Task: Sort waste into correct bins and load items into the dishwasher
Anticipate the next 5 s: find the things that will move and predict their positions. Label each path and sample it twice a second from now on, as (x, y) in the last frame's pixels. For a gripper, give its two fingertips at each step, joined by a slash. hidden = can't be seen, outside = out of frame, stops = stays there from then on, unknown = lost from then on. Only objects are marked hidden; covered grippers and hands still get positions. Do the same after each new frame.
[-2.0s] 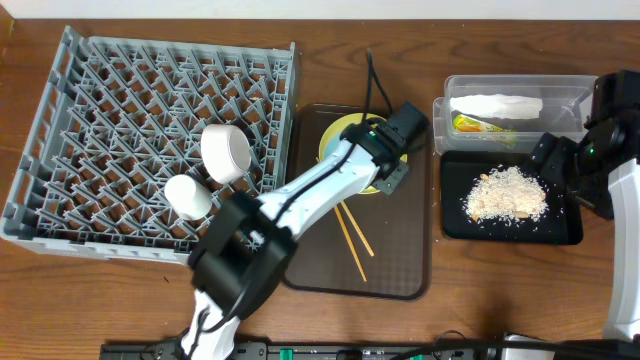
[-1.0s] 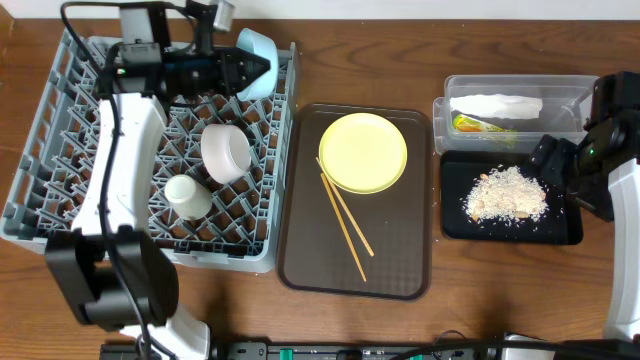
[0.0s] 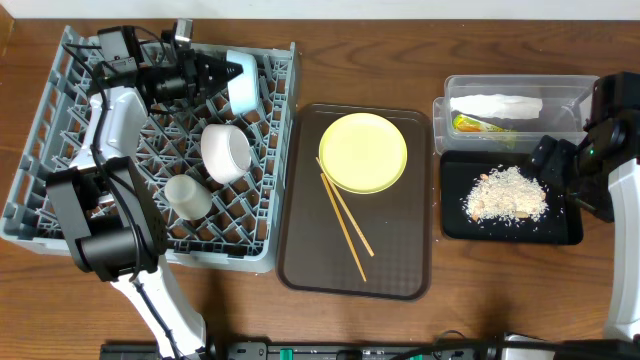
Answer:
light blue bowl: (242, 82) (240, 85) (231, 104) hidden hidden (234, 105) stops
wooden chopstick: (343, 227) (343, 227) (343, 227) (343, 227) (343, 227) (343, 227) (343, 227) (343, 227) (341, 228) (332, 234) (329, 234)
robot's left gripper: (240, 69)/(240, 68) (235, 69)/(235, 68) (189, 86)/(194, 69) (164, 92)/(172, 70) (225, 127)/(265, 114) (275, 186)/(320, 176) (307, 212)/(349, 203) (308, 221)/(349, 213) (320, 226)/(344, 222) (329, 225)/(336, 224) (331, 225)/(333, 224)

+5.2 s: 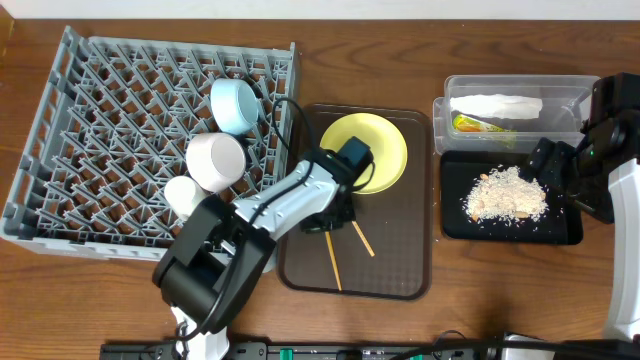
wooden chopstick: (328, 234) (289, 185) (265, 151) (264, 155) hidden (263, 166) stops
wooden chopstick: (345, 207) (345, 207) (345, 207) (345, 207) (345, 207) (345, 207) (338, 200) (328, 190) (311, 175) (263, 134) (265, 150)
yellow plate: (363, 153) (363, 153) (363, 153) (363, 153) (363, 153) (363, 153) (370, 151) (378, 150) (385, 148) stops
robot's left gripper: (326, 223)/(329, 223) (291, 170)/(294, 169) (260, 131)/(262, 132) (257, 133)/(274, 135) (308, 166)/(326, 164) (345, 203)/(364, 201) (344, 216)/(356, 215) (347, 216)/(350, 216) (312, 175)/(315, 175) (261, 136)/(263, 136) (253, 142)/(275, 144)

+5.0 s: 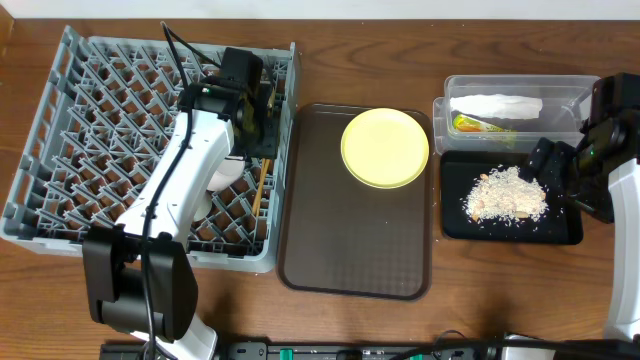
wooden chopstick: (265, 150) (263, 163) (263, 163) (263, 163) (263, 163) (263, 163) (263, 163) (263, 163) hidden (263, 163) (263, 163)
yellow plate: (385, 148) (385, 148) (385, 148) (381, 158) (371, 175) (362, 181) (361, 178) (350, 141) (310, 98) (282, 107) (274, 120)
robot's left gripper: (253, 142)/(275, 144) (330, 134)/(354, 143) (378, 173)/(395, 194) (370, 191)/(383, 209) (381, 214)/(389, 229) (386, 220)/(387, 221) (385, 216)/(386, 218) (387, 170)/(388, 172) (327, 108)/(328, 108) (295, 100)/(296, 100) (258, 99)/(281, 100)

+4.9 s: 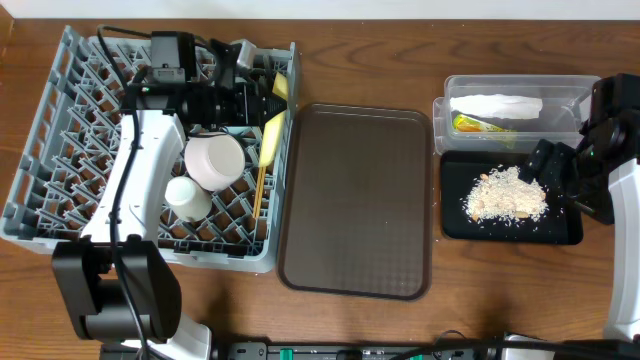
robot's left gripper: (270, 100)/(285, 101) (231, 95)/(268, 99) (210, 166)/(255, 163) (204, 203)/(250, 201) (187, 226)/(236, 229) (185, 231)/(235, 234) stops
robot's right gripper: (529, 179)/(584, 208) (521, 152)/(573, 180) (467, 134)/(519, 143) (466, 168)/(518, 176) (488, 214)/(548, 220) (484, 246)/(542, 253) (492, 232)/(553, 237) (477, 210)/(538, 203) (474, 198)/(533, 194) (473, 205)/(530, 204) (473, 205)/(530, 204)

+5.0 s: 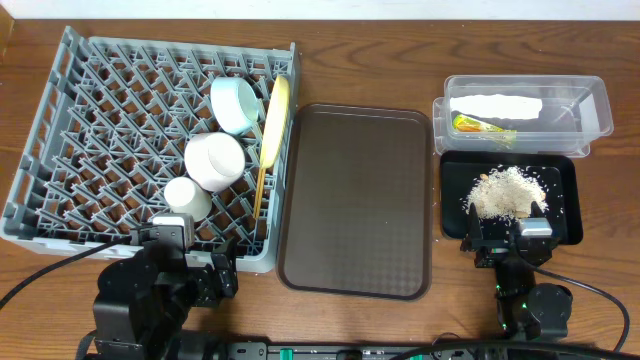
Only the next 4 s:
robot's left gripper: (186, 231)/(236, 235) (186, 231)/(236, 235) (178, 237)/(229, 239) (181, 223)/(228, 222) (180, 196)/(227, 198) (184, 202)/(230, 204) stops

